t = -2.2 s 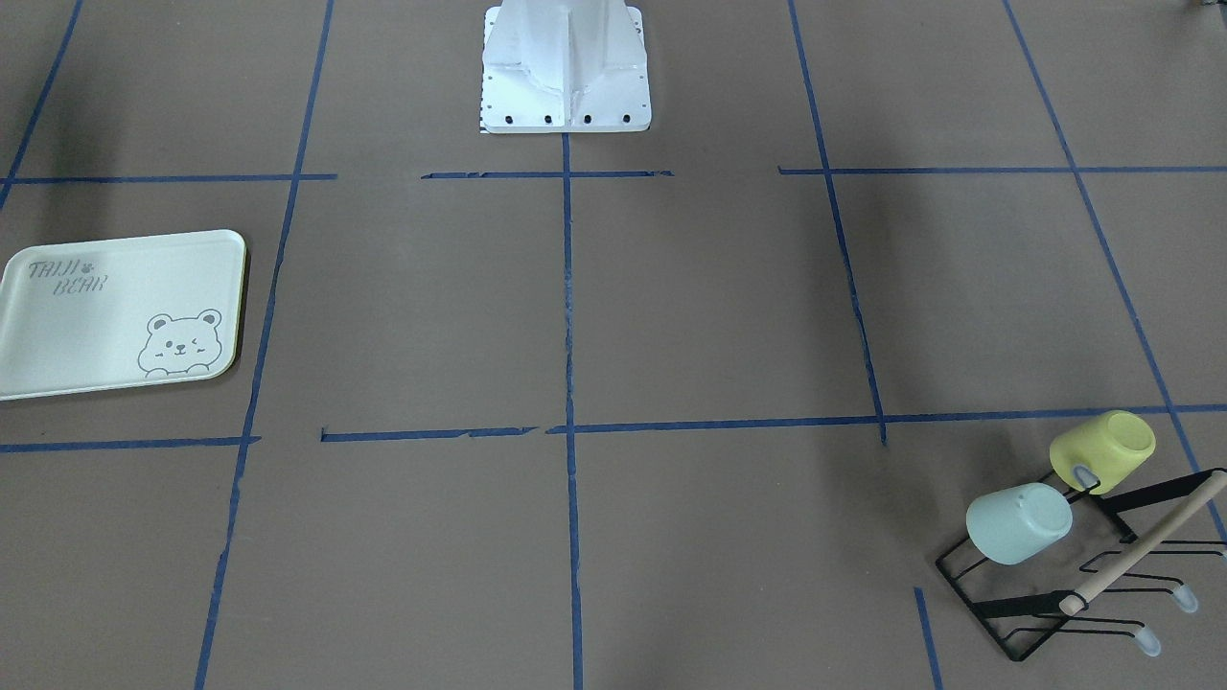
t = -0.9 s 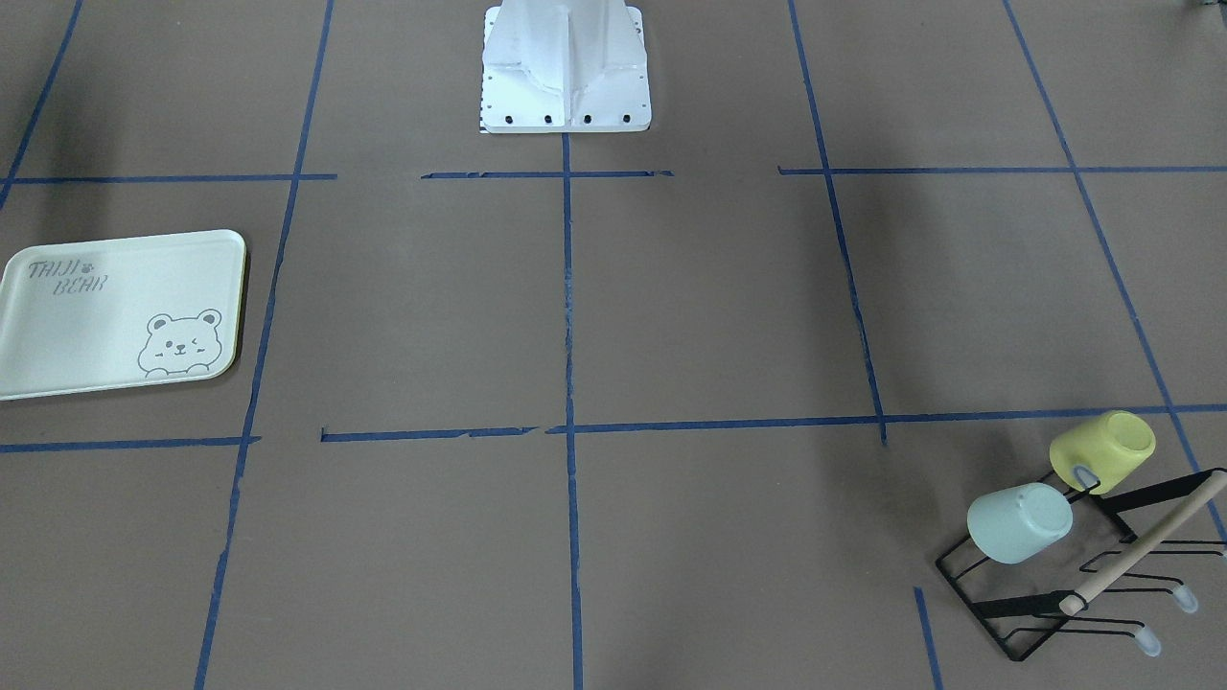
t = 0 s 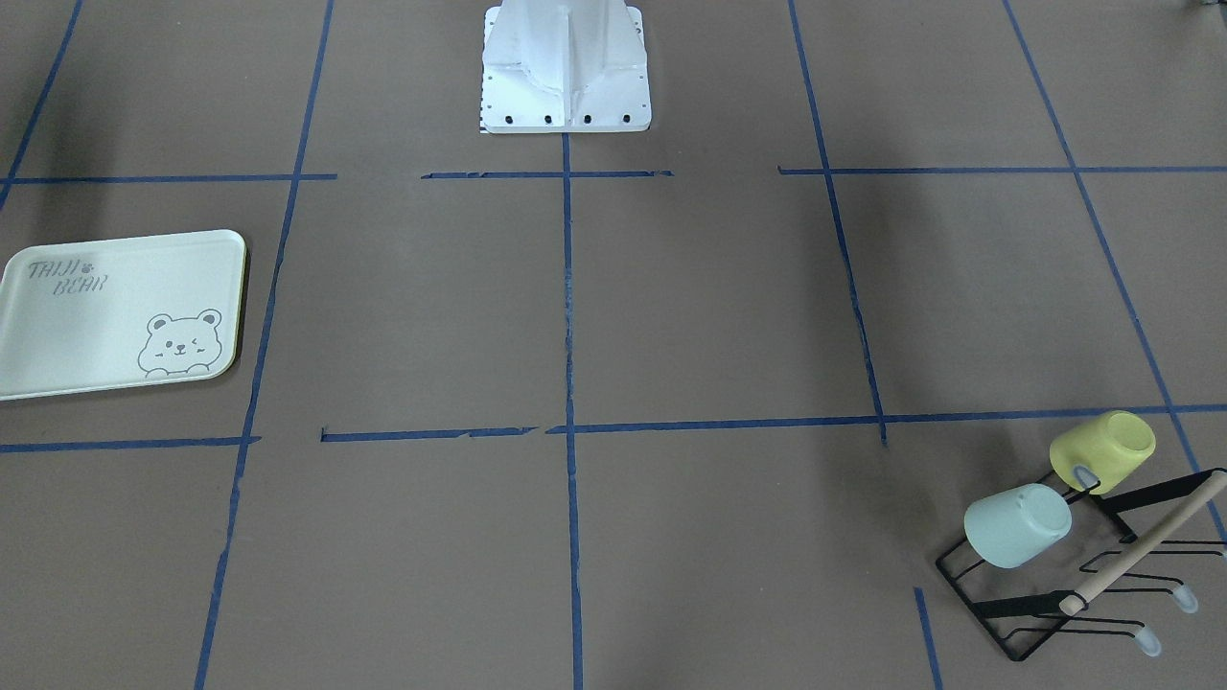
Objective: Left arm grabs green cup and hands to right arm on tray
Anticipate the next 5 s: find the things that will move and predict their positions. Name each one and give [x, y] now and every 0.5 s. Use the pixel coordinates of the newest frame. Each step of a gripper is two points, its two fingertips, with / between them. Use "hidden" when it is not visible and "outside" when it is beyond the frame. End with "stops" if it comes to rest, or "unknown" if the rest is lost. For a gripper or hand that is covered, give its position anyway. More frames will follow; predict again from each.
robot's left gripper: outside outside/[1193, 235] [1168, 304]/[1099, 295] [1096, 390]/[1020, 394] [1081, 448]/[1001, 456] [1086, 487]/[1004, 497] [1077, 497]/[996, 507] [1066, 499]/[991, 507] [1055, 501]/[995, 507] [1052, 501]/[998, 507] [1061, 502]/[1006, 507]

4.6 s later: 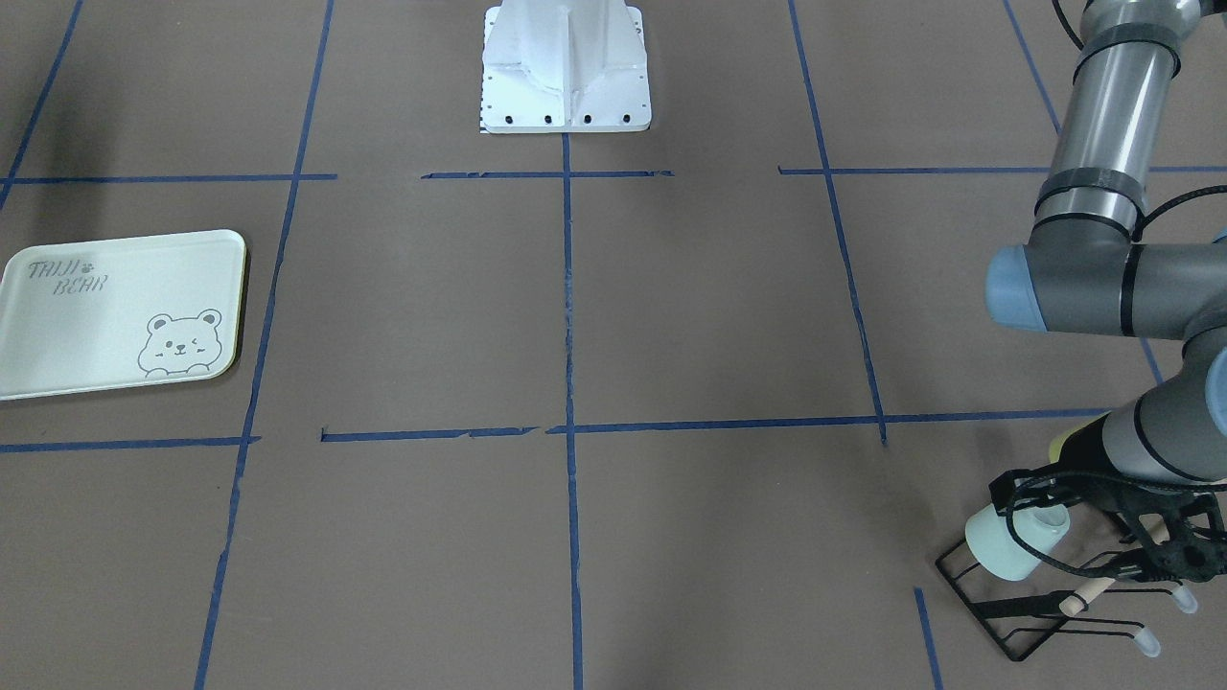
pale green cup: [1016, 537] [1034, 530] [1049, 505] [1060, 464] [1003, 411] [870, 343] [800, 288] [729, 233] [693, 215] [660, 199] [631, 153]
robot's left gripper: [1053, 501]/[998, 507] [1065, 502]/[1010, 507] [1092, 470]/[1035, 473] [1106, 428]/[1045, 430] [1081, 375]/[1019, 375] [920, 317]/[865, 307] [803, 263]/[760, 243] [768, 216]/[728, 191] [744, 200]/[706, 175] [696, 184]/[665, 156] [663, 132]/[640, 104]
robot's right gripper: outside outside outside outside outside [77, 253]/[11, 284] [199, 243]/[140, 281] [305, 204]/[256, 249] [391, 174]/[351, 224] [436, 144]/[399, 198] [481, 79]/[453, 144]

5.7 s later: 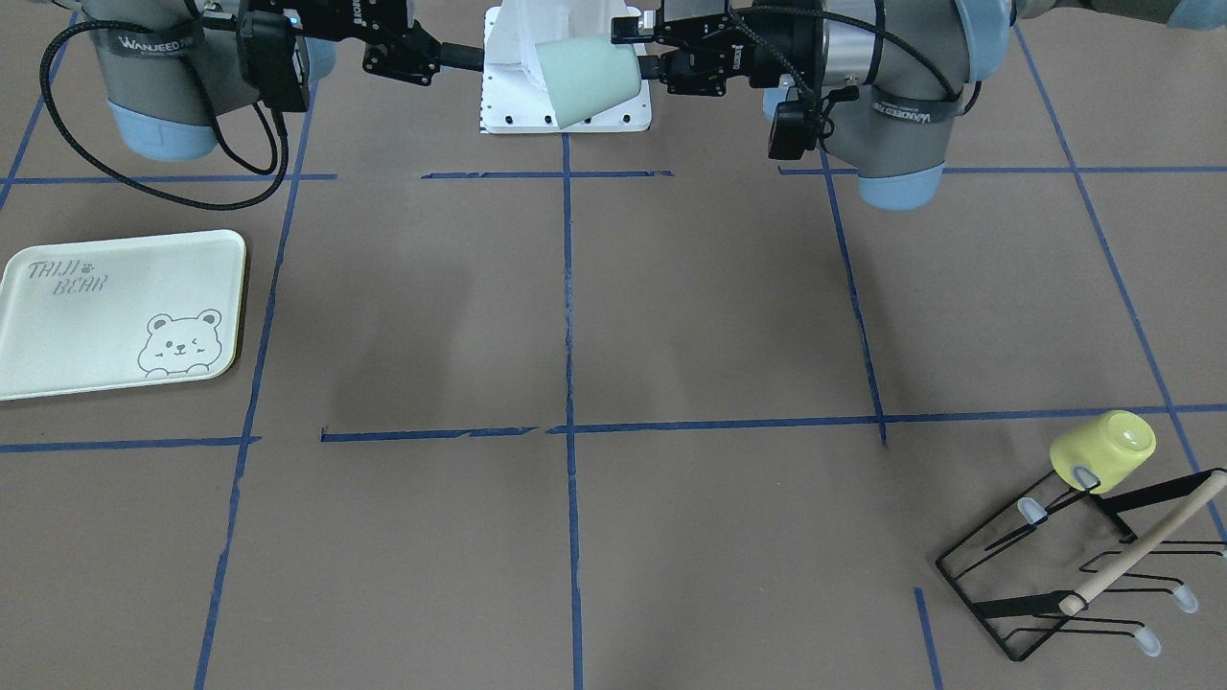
pale green cup: [589, 79] [577, 55] [566, 35] [561, 27] [555, 19] [550, 10] [469, 74] [387, 139] [305, 201] [209, 230] [112, 259]
robot's left gripper: [616, 69]/[608, 35] [603, 40]/[601, 5] [590, 24]/outside [580, 11]/outside [581, 5]/outside [583, 4]/outside [596, 16]/outside [630, 83]/[626, 37] [686, 211]/[666, 181] [800, 322]/[761, 311] [868, 364]/[816, 358]
robot's right gripper: outside/[484, 63] outside/[505, 39] outside/[515, 31] outside/[521, 25] outside outside outside [479, 22]/[479, 25] [301, 192]/[301, 193] [139, 248]/[138, 248] [80, 261]/[78, 262]

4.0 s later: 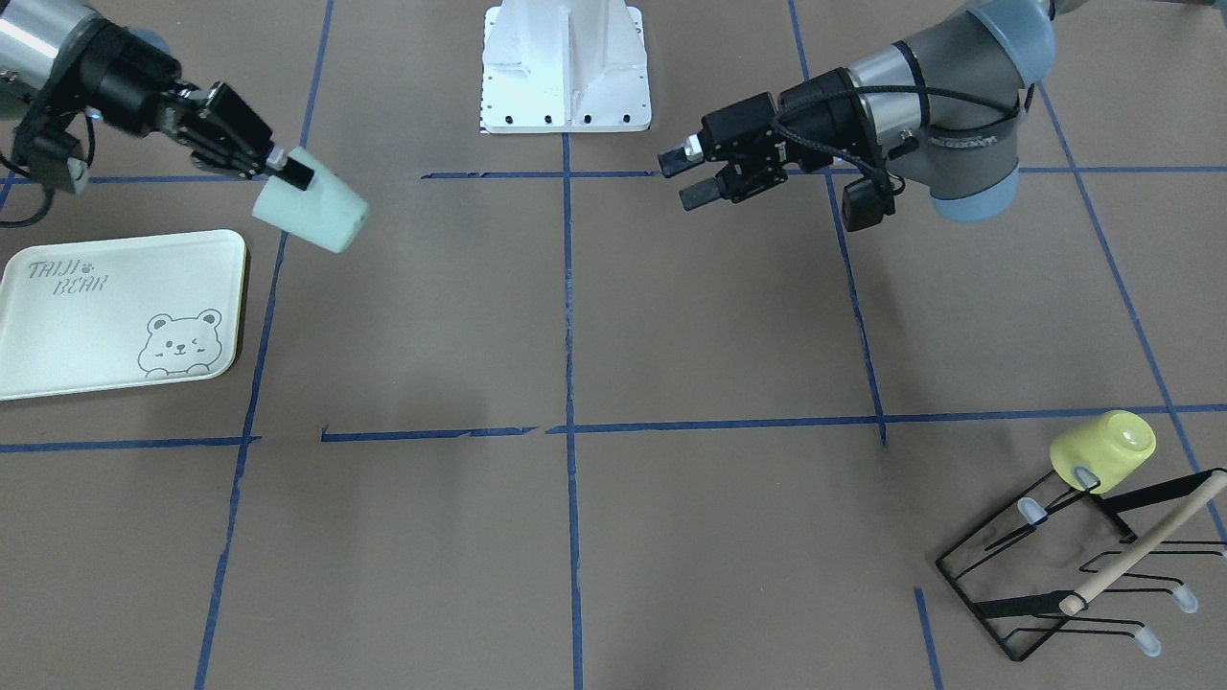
pale green cup: [311, 199] [214, 228] [118, 257] [62, 281] [80, 294] [92, 303] stops
robot's left gripper: [679, 204]/[660, 172] [794, 318]/[757, 306] [866, 363]/[815, 357] [884, 366]/[832, 362] [888, 364]/[837, 361] [888, 364]/[836, 360] [895, 363]/[844, 360] [1000, 363]/[939, 358] [1210, 338]/[1130, 325] outside outside/[1225, 238]
robot's right gripper: [312, 186]/[312, 187] [146, 247]/[144, 247] [81, 261]/[79, 261] [90, 269]/[88, 269] [114, 279]/[112, 279] [120, 299]/[117, 299] [118, 295]/[80, 299] [13, 263]/outside outside outside outside

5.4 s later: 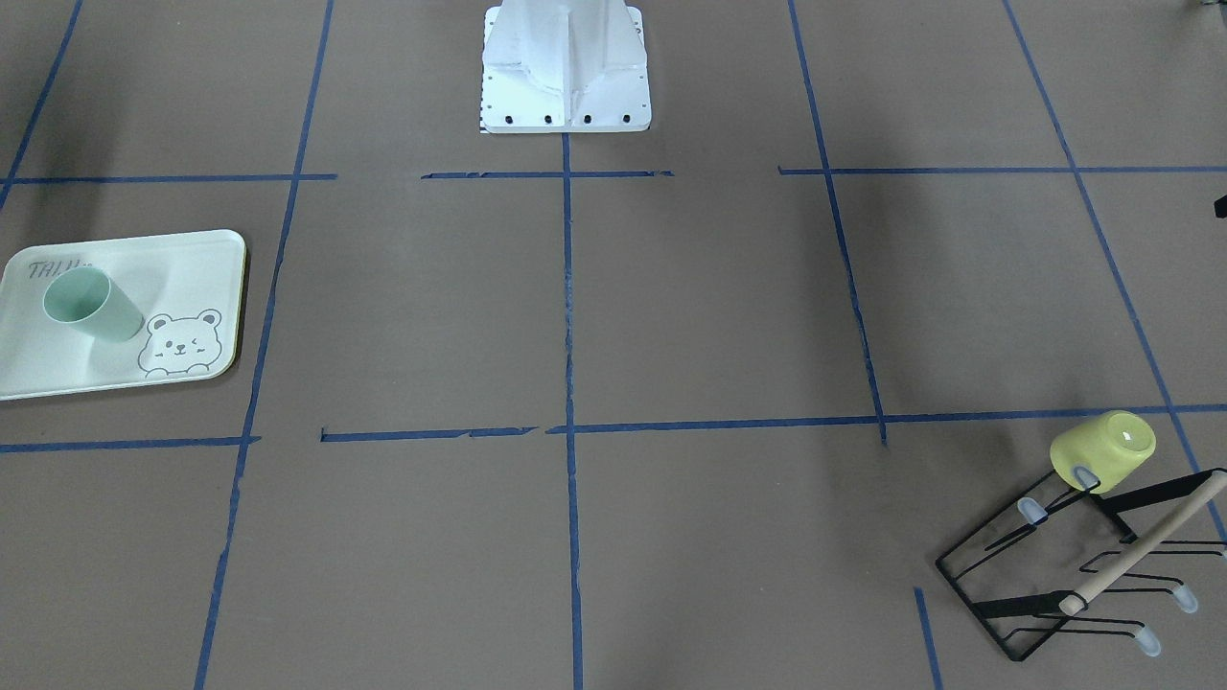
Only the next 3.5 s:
robot's left gripper: outside/[1219, 213] outside/[1215, 196] outside/[1211, 165] outside/[1210, 159] outside/[1208, 161] outside/[1210, 165] outside/[1209, 170] outside/[1212, 180]

